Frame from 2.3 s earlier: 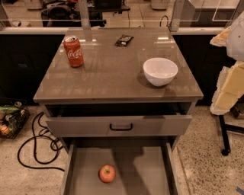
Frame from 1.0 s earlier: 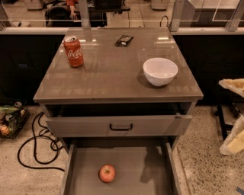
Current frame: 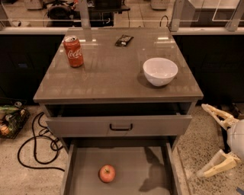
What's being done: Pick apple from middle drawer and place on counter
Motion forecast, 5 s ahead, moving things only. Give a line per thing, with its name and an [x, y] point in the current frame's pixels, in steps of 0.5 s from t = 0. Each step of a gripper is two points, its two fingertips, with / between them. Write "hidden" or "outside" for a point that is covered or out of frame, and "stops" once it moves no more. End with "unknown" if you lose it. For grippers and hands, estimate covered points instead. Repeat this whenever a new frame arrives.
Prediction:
robot gripper: [202, 105]/[197, 175] [196, 109]/[193, 177] [185, 119]/[181, 181] [171, 130]/[166, 186] [157, 136]/[152, 190] [156, 140]/[149, 189] [153, 143]/[145, 189] [142, 146]/[136, 190] [133, 149]/[127, 192] [127, 148]/[122, 190] [121, 148]/[116, 190]

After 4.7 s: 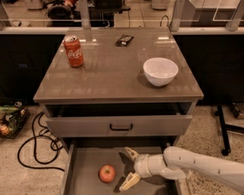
red apple: [107, 174] [107, 174] [107, 174] [107, 174] [107, 174] [107, 174] [106, 174] [106, 174] [112, 173] [122, 173] [137, 176]
robot gripper: [125, 147]/[120, 190] [119, 149]/[115, 191] [113, 151]/[111, 193] [108, 154]/[108, 193] [105, 159]/[105, 187] [104, 163]/[103, 183] [103, 164]/[103, 184] [103, 163]/[102, 183] [108, 161]/[108, 182] [119, 160]/[119, 183] [133, 162]/[133, 187]

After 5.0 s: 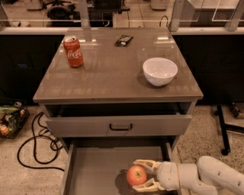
red apple: [137, 176] [145, 174] [153, 172] [162, 169] [175, 163] [196, 150] [217, 126] [220, 105] [217, 96] [216, 85] [215, 66]
robot gripper: [133, 162]/[133, 187] [142, 160]/[140, 186] [150, 157]/[147, 184] [160, 154]/[155, 181] [173, 147]/[166, 175] [195, 133]/[186, 159] [216, 109]/[205, 134] [220, 88]/[208, 111] [217, 79]/[205, 103] [215, 68]/[204, 91] [214, 50]/[204, 71]

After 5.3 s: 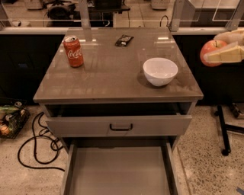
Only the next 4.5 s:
red apple: [214, 53] [203, 48] [191, 42] [177, 46] [170, 49] [165, 51] [162, 51] [162, 52] stops
robot gripper: [214, 38]/[204, 57] [201, 34]/[193, 51] [189, 30]/[182, 45] [176, 34]/[169, 48] [169, 37]/[163, 51] [164, 39]/[159, 53] [161, 40]/[157, 54] [160, 41]/[155, 55] stops

